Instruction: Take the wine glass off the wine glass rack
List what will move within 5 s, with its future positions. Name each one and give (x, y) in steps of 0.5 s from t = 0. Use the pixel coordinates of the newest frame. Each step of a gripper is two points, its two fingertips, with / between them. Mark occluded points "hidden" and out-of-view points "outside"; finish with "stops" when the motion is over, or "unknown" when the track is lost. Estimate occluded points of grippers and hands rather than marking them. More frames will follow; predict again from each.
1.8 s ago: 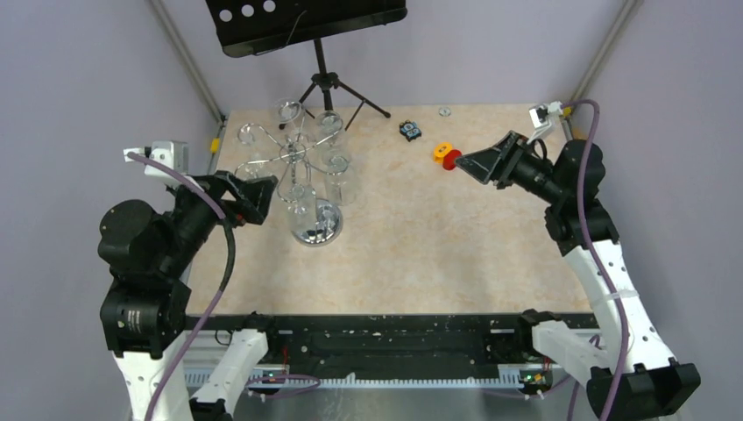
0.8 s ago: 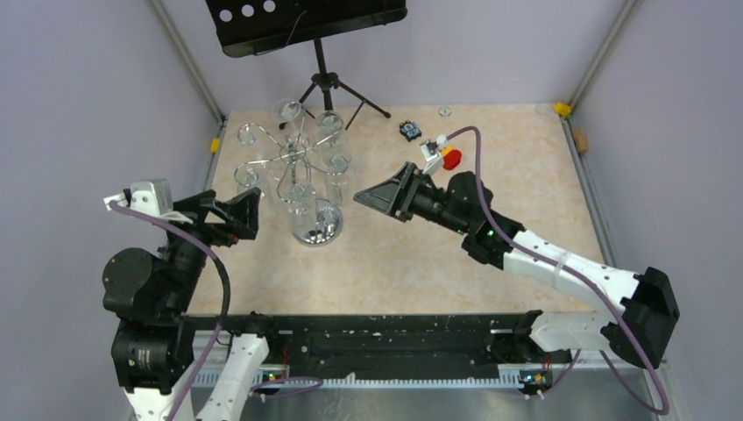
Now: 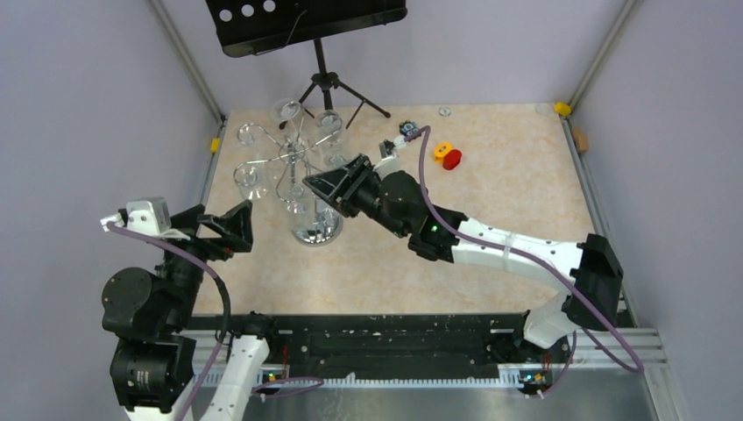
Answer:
clear wine glass: (300, 205) (301, 205) (303, 206) (303, 206) (304, 208) (301, 205) (297, 202) (292, 193) (295, 184) (303, 184) (325, 207)
robot's left gripper: (205, 201)/(248, 198) (201, 207)/(245, 203) (202, 207)/(246, 204) (206, 208)/(249, 205) (207, 208)/(250, 205) (207, 208)/(250, 205) (207, 208)/(250, 205) (208, 208)/(251, 206) (211, 208)/(254, 207) (239, 200)/(277, 202) (253, 198)/(287, 200)
robot's right gripper: (306, 180)/(313, 188) (304, 186)/(313, 194) (306, 184)/(306, 184) (306, 184)/(306, 184) (308, 187)/(308, 187) (300, 188)/(300, 188) (293, 188)/(293, 188) (292, 180)/(292, 180) (296, 172)/(296, 172) (314, 174)/(314, 174) (328, 183)/(328, 183)

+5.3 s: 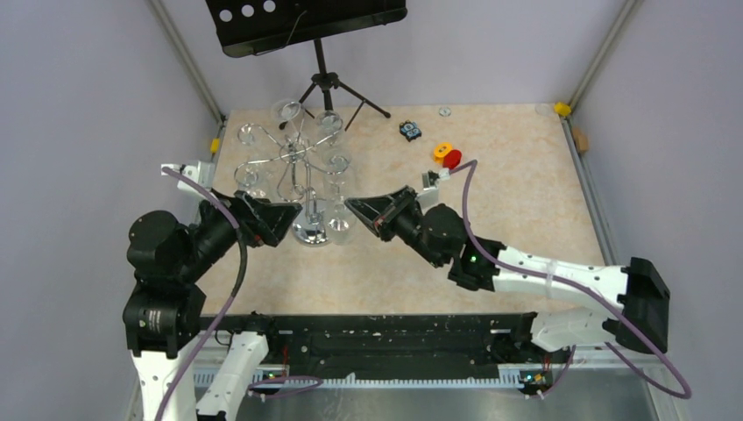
clear wine glass: (338, 222) (413, 191) (396, 143) (410, 134) (418, 132) (420, 132) (416, 130) (410, 127) (406, 126) hidden hidden
robot's left gripper: (272, 196)/(300, 201) (313, 174)/(321, 178) (351, 129)/(360, 127) (370, 113)/(374, 104) (391, 130)/(384, 121) (397, 131)/(391, 128) (399, 130)/(399, 130) (401, 127)/(401, 127) (416, 127)/(417, 127) (432, 167)/(433, 167) (426, 190)/(427, 190)
robot's right gripper: (349, 202)/(349, 202) (433, 180)/(433, 180) (420, 126)/(420, 126) (445, 117)/(445, 117) (456, 115)/(456, 115) (463, 116)/(463, 116) (459, 117)/(459, 117) (452, 115)/(437, 126) (486, 145)/(491, 157) (501, 180)/(509, 191) (495, 192)/(504, 203)

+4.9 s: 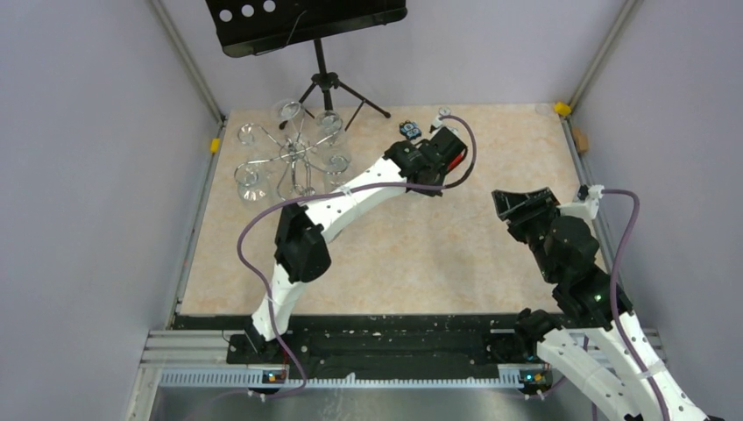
robot's left gripper: (426, 188)/(427, 189) (412, 189)/(413, 189) (404, 190)/(413, 191) (397, 171)/(423, 176) (413, 140)/(442, 147) (346, 122)/(379, 135) (289, 131)/(327, 135) (280, 133)/(319, 135) (286, 137)/(325, 140) stops
robot's right gripper: (496, 191)/(505, 202) (491, 195)/(500, 205) (489, 195)/(498, 206) (481, 195)/(492, 207) (463, 189)/(475, 199) (412, 170)/(420, 178) (356, 136)/(362, 141) (343, 145)/(352, 151) (345, 150)/(349, 154) (345, 151)/(348, 154) (344, 156)/(346, 157)

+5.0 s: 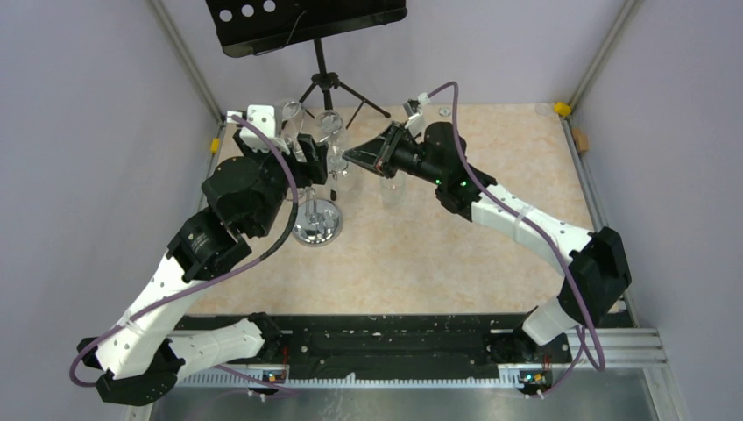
clear wine glass: (341, 176) (342, 173) (342, 173) (334, 180) (332, 181) (332, 181) (332, 181) (332, 179) (329, 172) (326, 165) (334, 161)
robot's right gripper: (345, 156)/(345, 156) (346, 155)/(346, 155) (347, 158)/(347, 158) (340, 162)/(340, 162) (337, 164)/(337, 164) (338, 162)/(338, 162) (344, 167)/(344, 167) (338, 172)/(338, 172) (325, 165)/(325, 165) (327, 154)/(327, 154) (337, 152)/(337, 152)

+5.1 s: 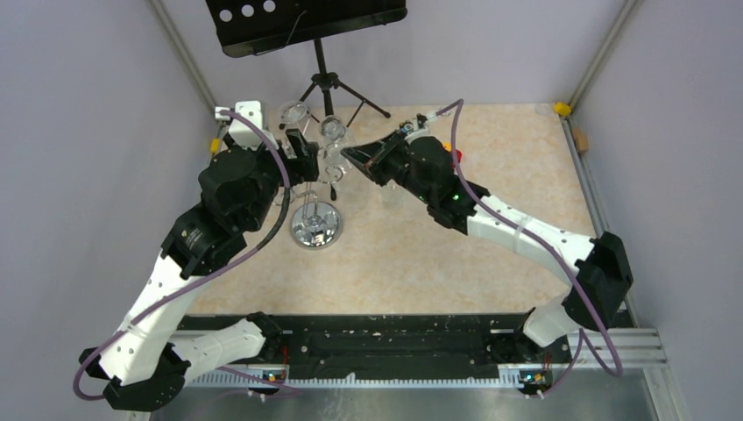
clear wine glass: (336, 160) (356, 163) (387, 161) (422, 147) (457, 133) (458, 131) (456, 135) (445, 138) (439, 140) (436, 142) hidden
robot's left gripper: (278, 144)/(316, 143) (296, 147)/(335, 149) (355, 154)/(379, 159) (384, 164)/(400, 168) (424, 149)/(429, 139) (435, 136)/(430, 125) (430, 131)/(425, 126) (427, 135)/(423, 133) (425, 139)/(425, 139) (430, 140)/(430, 140) (446, 159)/(447, 159)
robot's right gripper: (344, 151)/(344, 151) (365, 149)/(365, 149) (399, 149)/(399, 149) (436, 147)/(436, 147) (490, 131)/(490, 131) (492, 131)/(492, 131) (494, 138)/(494, 138) (491, 141)/(491, 141) (480, 143)/(478, 144) (486, 148)/(482, 166) (498, 175)/(510, 188)

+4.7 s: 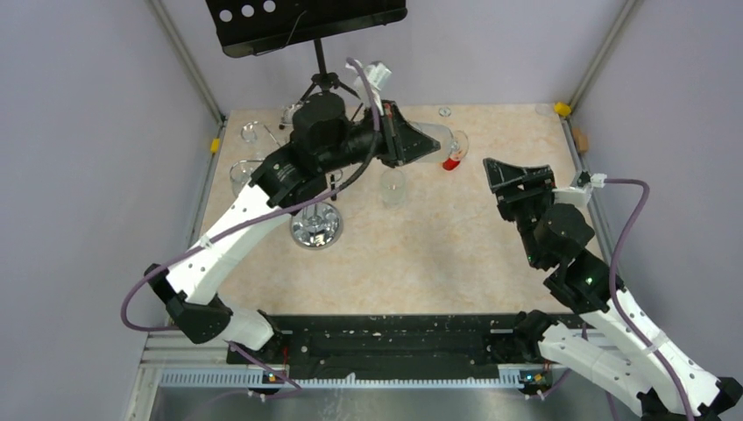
clear wine glass: (434, 143) hidden (450, 164) (446, 165) (441, 166) (433, 178) (425, 191) stops
robot's left gripper: (439, 143)/(439, 143) (443, 170)/(444, 170) (441, 190)/(442, 191) (437, 196)/(437, 196) (432, 192)/(432, 192) (433, 188)/(439, 192) (425, 151)/(452, 169) (376, 98)/(417, 115) (286, 106)/(329, 107) (190, 137)/(235, 119) (204, 145)/(230, 122)
robot's right gripper: (488, 159)/(494, 175) (511, 177)/(525, 189) (514, 180)/(533, 191) (512, 179)/(529, 189) (498, 181)/(513, 190) (499, 179)/(513, 188) (496, 176)/(511, 185) (478, 169)/(496, 176) (449, 175)/(467, 181) (440, 178)/(457, 184) (433, 180)/(449, 185)

